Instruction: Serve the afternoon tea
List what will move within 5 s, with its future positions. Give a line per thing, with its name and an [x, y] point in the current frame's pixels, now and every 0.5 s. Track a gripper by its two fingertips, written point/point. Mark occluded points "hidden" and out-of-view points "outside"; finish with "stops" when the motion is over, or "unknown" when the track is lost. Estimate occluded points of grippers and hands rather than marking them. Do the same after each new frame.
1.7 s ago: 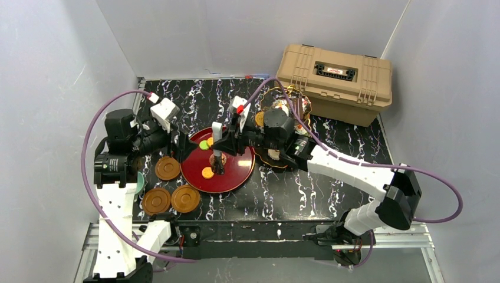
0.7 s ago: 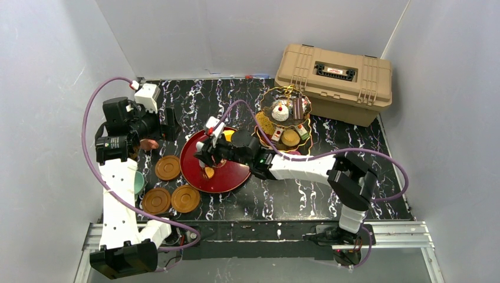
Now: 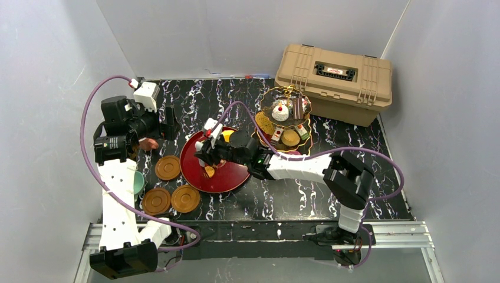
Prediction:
metal serving tongs: [202, 160] [219, 120] [235, 80] [255, 78] [266, 80] [270, 82] [271, 83] [269, 98] [259, 146] [250, 172] [239, 171]
round orange cookie: [209, 171] [223, 134] [236, 97] [254, 96] [266, 99] [269, 102] stops
robot's left gripper: [156, 121]/[180, 126] [157, 121]/[181, 125] [157, 121]/[181, 125] [159, 121]/[181, 126] [159, 121]/[181, 126] [159, 121]/[182, 126] [159, 121]/[182, 126] [159, 121]/[182, 125] [160, 121]/[182, 125] [165, 123]/[186, 128] [167, 125]/[187, 130]
robot's right gripper: [194, 153]/[199, 146] [190, 128]/[195, 120] [224, 69]/[233, 62] [247, 66]/[257, 60] [261, 68]/[271, 63] [259, 68]/[273, 61] [262, 65]/[267, 62] [260, 58]/[265, 54] [262, 53]/[262, 53] [229, 96]/[230, 95] [222, 159]/[225, 155]

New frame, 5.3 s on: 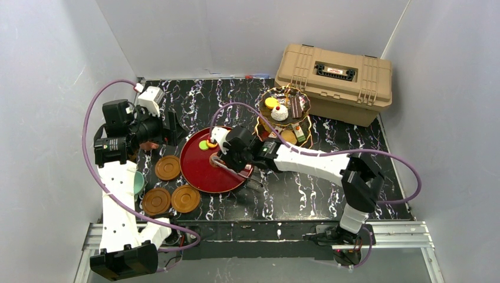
metal serving tongs: [237, 171] [238, 171] [238, 171] [236, 170] [223, 153] [198, 109] [185, 119] [193, 135] [212, 149] [193, 132] [183, 136]
robot's left gripper: [168, 127]/[187, 132] [167, 129]/[188, 134] [166, 130]/[188, 135] [165, 130]/[188, 135] [163, 127]/[186, 132] [171, 130]/[192, 138] [181, 129]/[194, 137] [180, 131]/[186, 135] [183, 135]/[191, 142] [182, 135]/[200, 149] [180, 135]/[194, 143]
robot's right gripper: [227, 167]/[229, 163] [226, 179]/[230, 173] [218, 171]/[224, 162] [224, 172]/[227, 167] [213, 151]/[213, 151] [191, 97]/[191, 97] [176, 109]/[176, 109] [174, 120]/[187, 116] [200, 118]/[206, 116] [187, 113]/[189, 112] [174, 113]/[176, 113]

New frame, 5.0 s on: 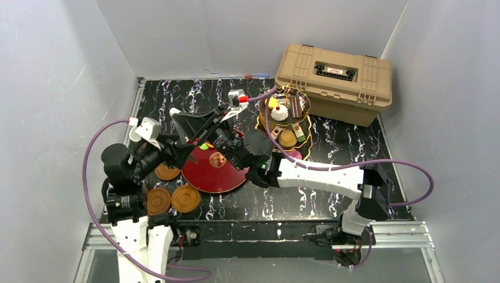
metal serving tongs: [182, 136] [180, 133] [181, 134] [177, 133] [176, 137] [179, 139] [187, 134] [213, 142] [220, 153] stops
robot's left gripper: [180, 135]/[194, 143] [189, 140]/[193, 142] [182, 139]/[186, 141] [174, 130]/[178, 134] [175, 133]/[180, 137] [175, 135]/[179, 139] [177, 136]/[198, 158] [172, 134]/[194, 147] [167, 132]/[191, 142] [166, 131]/[190, 140] [165, 129]/[189, 138]
robot's right gripper: [174, 114]/[176, 113] [173, 113]/[175, 112] [180, 117]/[192, 113] [176, 129]/[200, 117] [166, 137]/[186, 125] [164, 130]/[175, 125] [177, 121]/[186, 117] [199, 129]/[208, 123] [209, 143]/[217, 137] [213, 153]/[221, 146] [213, 159]/[223, 150]

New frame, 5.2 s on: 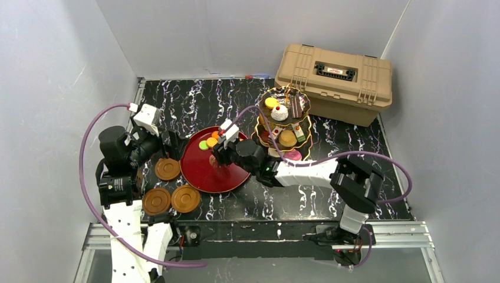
metal serving tongs: [220, 154] [214, 141] [209, 131] [211, 131] [210, 130] [210, 126] [234, 124] [276, 130] [282, 134] [293, 143] [303, 146]
round orange cookie: [212, 142] [212, 143] [212, 144] [212, 143] [212, 143] [211, 140] [231, 138] [274, 146] [280, 147] [291, 157] [300, 161]
robot's left gripper: [164, 128]/[188, 137] [163, 125]/[187, 133] [163, 122]/[187, 131] [163, 122]/[187, 131] [163, 122]/[187, 131] [162, 122]/[187, 130] [162, 121]/[186, 129] [162, 121]/[186, 128] [162, 120]/[186, 128] [179, 115]/[198, 123] [187, 112]/[206, 123]
robot's right gripper: [211, 150]/[219, 142] [203, 130]/[212, 123] [201, 126]/[211, 119] [202, 126]/[210, 120] [201, 125]/[209, 120] [200, 124]/[208, 117] [220, 119]/[229, 110] [266, 125]/[276, 117] [274, 127]/[285, 120] [284, 132]/[296, 127] [297, 138]/[308, 134]

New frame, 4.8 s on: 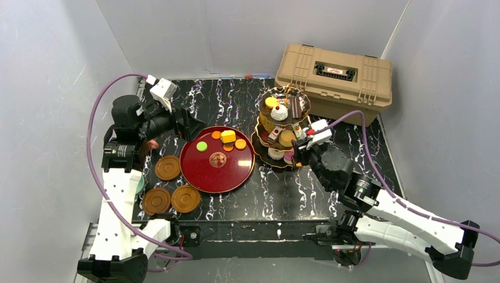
metal serving tongs: [301, 149] [308, 141] [313, 138] [313, 139] [310, 138] [281, 141] [214, 132] [199, 131] [193, 131] [199, 130] [216, 125]
round orange cookie: [298, 164] [303, 156] [308, 152] [304, 153] [298, 148] hidden hidden hidden hidden hidden hidden
round green cookie: [202, 146] [202, 146] [202, 146] [202, 146] [202, 146] [202, 146] [202, 146] [202, 146] [202, 146] [204, 145] [220, 142]
robot's left gripper: [189, 113]/[207, 123] [186, 112]/[205, 122] [184, 111]/[204, 123] [183, 112]/[203, 124] [183, 113]/[203, 125] [182, 114]/[203, 126] [158, 121]/[180, 121] stops
robot's right gripper: [292, 139]/[304, 135] [302, 132]/[314, 130] [308, 127]/[319, 127] [305, 128]/[318, 128] [309, 131]/[314, 130] [268, 137]/[273, 134] [201, 127]/[205, 123] [182, 127]/[191, 119] [182, 122]/[190, 114] [187, 123]/[194, 117] [197, 112]/[204, 105]

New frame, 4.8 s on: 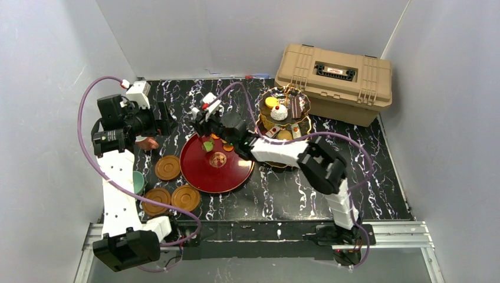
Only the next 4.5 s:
metal serving tongs: [202, 130] [244, 117] [286, 127] [313, 117] [319, 110] [318, 107] [318, 110] [310, 117] [242, 152] [219, 157]
round green cookie: [208, 145] [244, 135] [288, 146] [310, 136] [312, 128] [309, 125] [306, 131] stops
robot's left gripper: [155, 123]/[177, 123] [156, 123]/[178, 123] [156, 121]/[178, 121] [156, 121]/[178, 121] [156, 121]/[178, 122] [156, 121]/[178, 122] [156, 121]/[178, 122] [157, 121]/[178, 122] [156, 119]/[177, 117] [149, 113]/[171, 111]
robot's right gripper: [189, 120]/[195, 114] [232, 104]/[240, 96] [277, 113]/[287, 108] [305, 101]/[316, 98] [313, 94]/[323, 93] [312, 90]/[322, 89] [314, 92]/[322, 91] [301, 102]/[308, 98] [224, 142]/[227, 137] [197, 155]/[201, 150]

